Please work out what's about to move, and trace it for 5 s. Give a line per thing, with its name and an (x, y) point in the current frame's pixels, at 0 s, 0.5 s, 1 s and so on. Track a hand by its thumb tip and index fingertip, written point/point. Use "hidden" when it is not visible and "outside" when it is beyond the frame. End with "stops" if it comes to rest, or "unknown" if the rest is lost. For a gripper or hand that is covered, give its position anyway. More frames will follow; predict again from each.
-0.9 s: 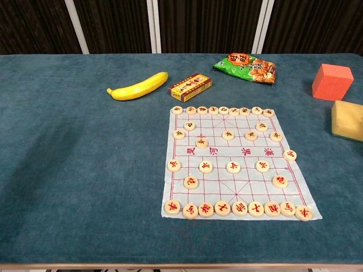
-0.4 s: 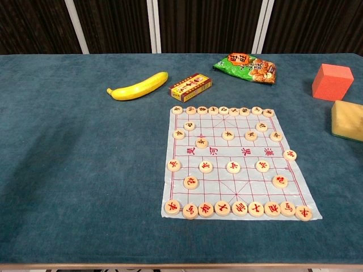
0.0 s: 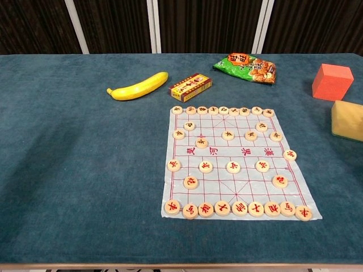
black and silver robot hand: outside (350, 86)/(330, 48) (297, 128)/(281, 95) (258, 162)/(249, 136) (257, 165)/(253, 147) (263, 165)/(259, 150) (265, 168)/(262, 154) (265, 170)/(262, 156) (265, 173)/(263, 158) (264, 174)/(263, 160) (263, 170)/(263, 157)

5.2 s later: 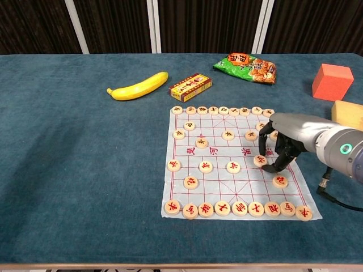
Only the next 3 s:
round wooden Chinese chess piece with red soldier character: (260, 161) (260, 147) (258, 151) stops
black and silver robot hand: (263, 168)/(263, 155) (261, 154)/(262, 141) (260, 157)/(261, 145) (262, 158)/(261, 145) (262, 157)/(258, 141) (276, 130)/(268, 103) outside

